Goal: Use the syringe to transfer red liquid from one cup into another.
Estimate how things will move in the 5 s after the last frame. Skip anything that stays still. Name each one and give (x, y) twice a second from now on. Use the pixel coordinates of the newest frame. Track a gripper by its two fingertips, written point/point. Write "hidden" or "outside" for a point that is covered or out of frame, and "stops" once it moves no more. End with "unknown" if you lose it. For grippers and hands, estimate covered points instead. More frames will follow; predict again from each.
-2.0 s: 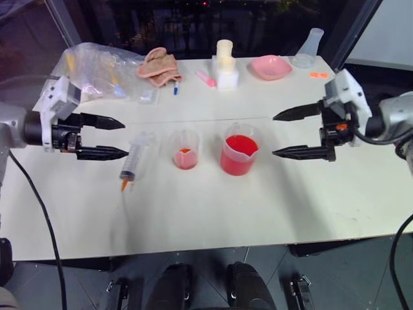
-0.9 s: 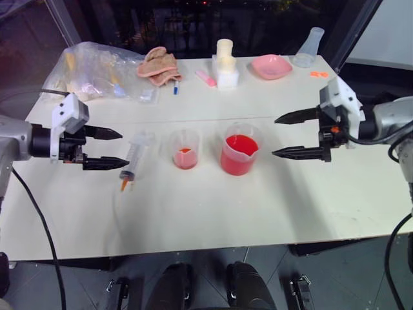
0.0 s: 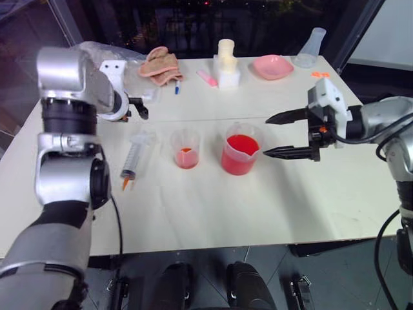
clear syringe with orange tip: (134, 158) (134, 158) (134, 158) (134, 158) (133, 149) (148, 103) (252, 39) (273, 51) (263, 81) (253, 111) (253, 118)
left gripper: (120, 114)/(146, 119) (117, 134)/(146, 137) (117, 153)/(145, 156) (119, 159)/(144, 161) (125, 152)/(139, 154) (141, 110)/(158, 113) (244, 42)/(266, 46) (262, 61)/(284, 68) (253, 87)/(272, 95) (243, 112)/(261, 123) (245, 119)/(263, 130)
right gripper: (265, 122)/(263, 153) (263, 123)/(259, 153) (261, 125)/(258, 156) (261, 126)/(257, 158) (261, 127)/(257, 158) (267, 125)/(261, 155) (290, 110)/(275, 138) (297, 96)/(278, 118) (291, 89)/(272, 105) (285, 83)/(265, 93) (277, 88)/(254, 94)

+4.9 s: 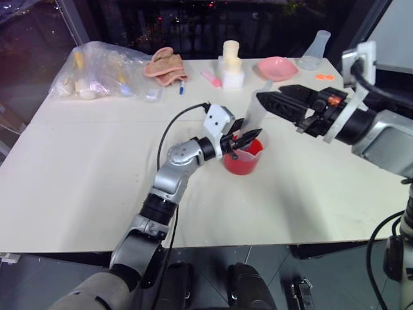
clear syringe with orange tip: (254, 117) (253, 121) (249, 123) (250, 124) (251, 124) (250, 124) (249, 124) (247, 123) stops
left gripper: (245, 119)/(263, 129) (246, 121)/(263, 133) (241, 125)/(260, 136) (242, 125)/(261, 136) (243, 126)/(262, 137) (243, 126)/(261, 137) (241, 125)/(259, 136) stops
right gripper: (278, 88)/(256, 94) (271, 88)/(247, 94) (257, 88)/(250, 90) (261, 98)/(250, 101) (260, 101)/(246, 105) (255, 99)/(240, 103) (252, 96)/(240, 100) (249, 95)/(240, 97) (249, 91)/(240, 94) (250, 89)/(240, 91) (250, 87)/(240, 90)

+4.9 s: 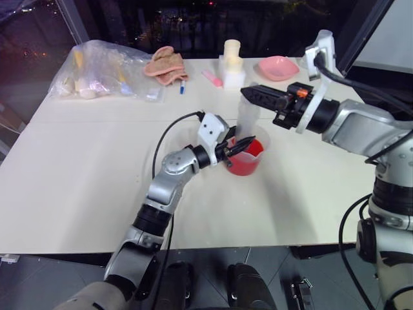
clear syringe with orange tip: (247, 120) (247, 120) (247, 119) (248, 118) (251, 113) (247, 72) (217, 66) (201, 87) (202, 98) (203, 101) (197, 103)
left gripper: (238, 126)/(256, 136) (238, 126)/(256, 136) (238, 126)/(256, 136) (239, 125)/(256, 135) (241, 119)/(259, 129) (236, 82)/(258, 92) (206, 77)/(228, 85) (190, 95)/(209, 102) (192, 103)/(210, 111) (193, 106)/(211, 114) (188, 107)/(207, 115)
right gripper: (250, 87)/(240, 90) (250, 87)/(240, 89) (251, 84)/(241, 87) (261, 78)/(236, 84) (284, 72)/(266, 78) (282, 81)/(267, 88) (264, 85)/(251, 92) (237, 69)/(227, 74) (218, 60)/(210, 63) (205, 60)/(197, 62) (195, 62)/(187, 64)

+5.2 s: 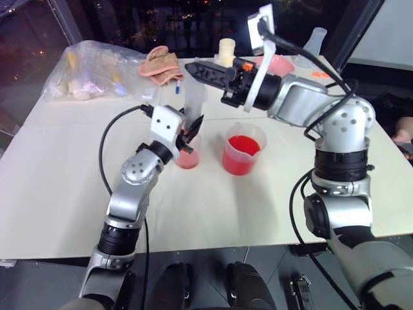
clear syringe with orange tip: (194, 103) (193, 103) (191, 106) (188, 110) (187, 113) (192, 113) (197, 100) (168, 46) (144, 77) (148, 123) (146, 150)
left gripper: (185, 108)/(204, 115) (185, 108)/(203, 114) (183, 110)/(201, 116) (179, 114)/(199, 119) (178, 116)/(197, 121) (183, 116)/(201, 123) (188, 105)/(208, 112) (161, 57)/(185, 58) (135, 83)/(154, 85) (141, 132)/(156, 134) (139, 157)/(154, 159)
right gripper: (192, 63)/(185, 65) (190, 64)/(183, 66) (188, 67)/(181, 69) (184, 75)/(177, 77) (183, 79)/(176, 81) (185, 75)/(177, 77) (232, 85)/(223, 87) (243, 100)/(233, 103) (239, 103)/(229, 105) (239, 101)/(230, 103) (241, 102)/(232, 104)

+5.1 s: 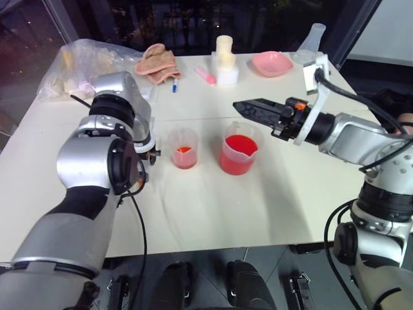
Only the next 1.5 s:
left gripper: (138, 161)/(153, 163) (126, 155)/(153, 158) (121, 109)/(150, 111) (103, 80)/(131, 82)
right gripper: (242, 102)/(232, 104) (241, 103)/(231, 106) (240, 104)/(229, 110) (236, 108)/(226, 119)

